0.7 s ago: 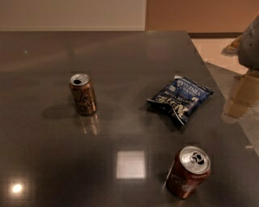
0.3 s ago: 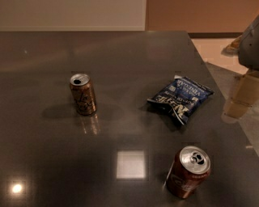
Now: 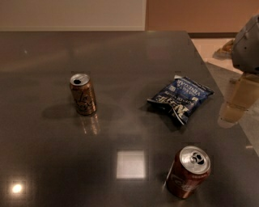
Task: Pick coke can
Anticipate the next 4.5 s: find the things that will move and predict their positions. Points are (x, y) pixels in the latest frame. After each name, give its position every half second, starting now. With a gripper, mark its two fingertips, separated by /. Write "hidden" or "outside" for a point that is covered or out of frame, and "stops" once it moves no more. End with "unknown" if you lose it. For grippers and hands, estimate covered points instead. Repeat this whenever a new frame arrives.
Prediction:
red coke can: (188, 173) (188, 173) (188, 173) (188, 173) (188, 173) (188, 173) (186, 171) (184, 169) (184, 155) (186, 136)
robot gripper: (213, 56)/(223, 126) (194, 71)/(222, 144) (180, 85)/(223, 161) (171, 99)/(225, 177) (166, 112)/(226, 191) (162, 122)/(227, 203) (163, 138)/(211, 199) (166, 152)/(193, 189) (168, 140)/(190, 172) (170, 121)/(186, 150)

